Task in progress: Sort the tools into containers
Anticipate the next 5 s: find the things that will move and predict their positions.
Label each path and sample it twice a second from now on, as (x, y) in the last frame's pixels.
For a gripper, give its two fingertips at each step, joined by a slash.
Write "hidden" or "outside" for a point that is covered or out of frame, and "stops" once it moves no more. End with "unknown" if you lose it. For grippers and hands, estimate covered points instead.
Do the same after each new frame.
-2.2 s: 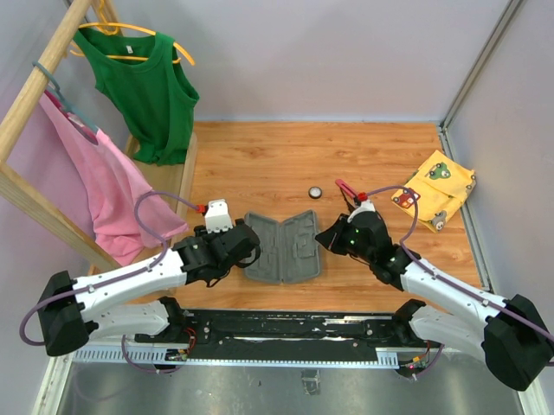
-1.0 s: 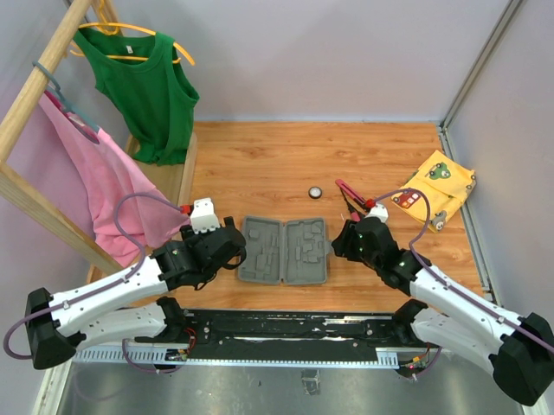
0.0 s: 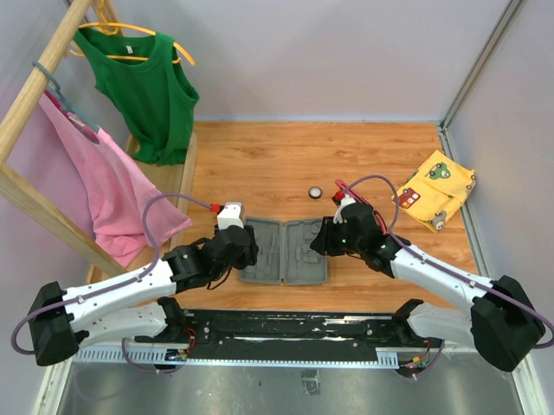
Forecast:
robot's left gripper: (242, 246)/(258, 247) (235, 264)/(249, 265) (241, 265)/(255, 264) (239, 257)/(253, 254) (240, 246)/(260, 244) (232, 228)/(258, 227) (213, 222)/(240, 219) (206, 214)/(234, 212) (207, 214)/(235, 214) stops
robot's right gripper: (311, 245)/(316, 245) (314, 252)/(319, 252) (312, 250)/(318, 250) (306, 242)/(313, 242) (303, 236)/(313, 235) (307, 224)/(321, 222) (337, 233)/(360, 235) (372, 234)/(396, 244) (369, 231)/(397, 232) (368, 232)/(394, 231) (367, 235)/(385, 235)

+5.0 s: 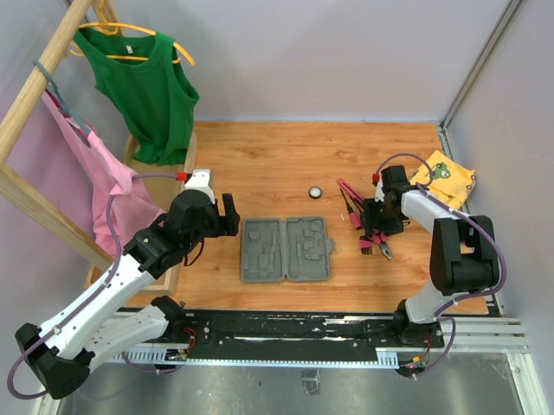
pink-handled pliers: (375, 236) (375, 236) (376, 236) (376, 236) (377, 232) (378, 228) (368, 233) (349, 235) (329, 238) (299, 236) (274, 235)
pink utility knife: (355, 195) (358, 193) (358, 193) (358, 193) (363, 192) stops
robot's right gripper: (368, 235)/(384, 235) (376, 231)/(385, 231) (373, 231)/(393, 232) (371, 238)/(389, 238) (370, 239)/(384, 240) (373, 233)/(386, 234) (361, 238)/(374, 238) (345, 239)/(358, 238) (327, 247)/(340, 245) (295, 243)/(308, 242) (266, 242)/(278, 243)

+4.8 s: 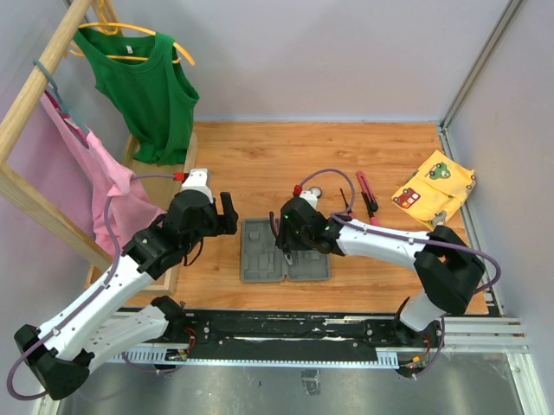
pink-handled pliers: (284, 235) (264, 235) (260, 240) (256, 244) stops
robot's left gripper: (207, 214)/(236, 214) (201, 212)/(231, 210) (201, 212)/(231, 210) (201, 212)/(231, 210) (202, 212)/(232, 211) (212, 220)/(237, 218) (226, 232)/(242, 231) (237, 232)/(247, 232) (241, 236)/(248, 236) (241, 238)/(247, 238) (244, 233)/(249, 233)
robot's right gripper: (278, 242)/(290, 243) (256, 242)/(268, 244) (253, 247)/(265, 250) (250, 247)/(263, 250) (247, 245)/(261, 248) (261, 244)/(275, 244) (269, 247)/(282, 246) (261, 243)/(270, 242) (258, 241)/(265, 241) stops

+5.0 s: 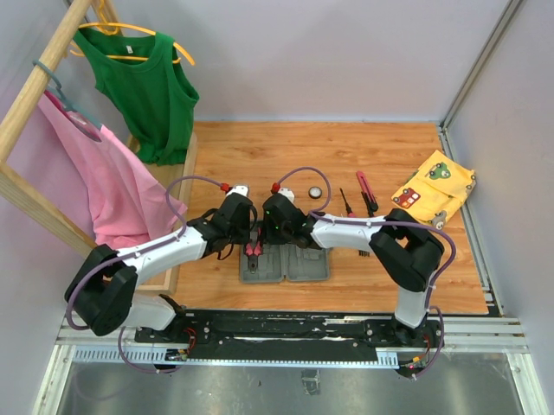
robot's left gripper: (244, 233)/(249, 233) (244, 234)/(248, 234) (245, 233)/(247, 234) (245, 234)/(246, 234) (246, 232)/(247, 232) (243, 238)/(246, 238) (238, 233)/(244, 233) (232, 230)/(243, 230) (225, 219)/(238, 219) (220, 218)/(236, 219) (219, 218)/(236, 219)
robot's right gripper: (260, 238)/(264, 238) (260, 238)/(262, 238) (260, 238)/(262, 238) (261, 238)/(263, 238) (260, 237)/(262, 237) (268, 242)/(270, 242) (274, 238)/(279, 237) (287, 243)/(300, 241) (282, 245)/(295, 243) (285, 246)/(293, 243) (284, 237)/(294, 232)

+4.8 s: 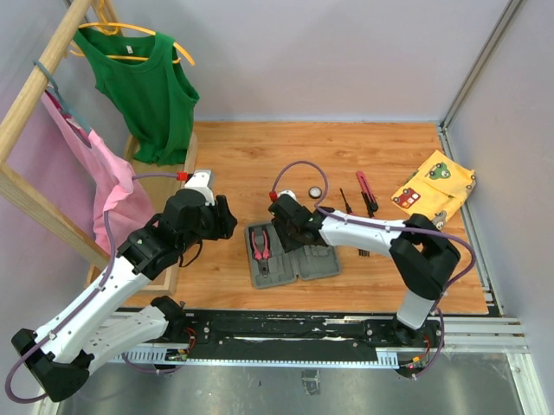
thin pink screwdriver: (350, 209) hidden (350, 209) (350, 209) (352, 208) (352, 201) (352, 193) (345, 190) (305, 215) (286, 239) (286, 251)
robot's right gripper: (285, 245)/(295, 241) (310, 217)/(322, 213) (351, 218)/(365, 218) (348, 218)/(361, 217) (347, 218)/(358, 216) (349, 222)/(356, 221) (358, 219)/(364, 218) (343, 205)/(349, 204) (302, 231)/(308, 229) (284, 256)/(290, 255) (283, 262)/(289, 261)

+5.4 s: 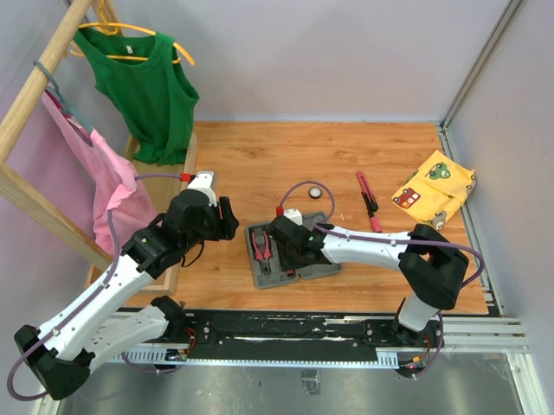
robot's left gripper: (219, 220)/(238, 221) (219, 220)/(238, 221) (223, 219)/(240, 219) (241, 213)/(256, 212) (252, 218)/(266, 218) (249, 225)/(262, 224) (246, 225)/(260, 225) (246, 226)/(259, 225) (249, 226)/(261, 225) (262, 224)/(271, 223) (269, 228)/(275, 227)
robot's right gripper: (283, 266)/(291, 264) (282, 260)/(292, 257) (294, 263)/(305, 260) (294, 261)/(305, 258) (278, 262)/(286, 259) (275, 262)/(283, 259) (279, 263)/(284, 261) (286, 263)/(289, 262) stops

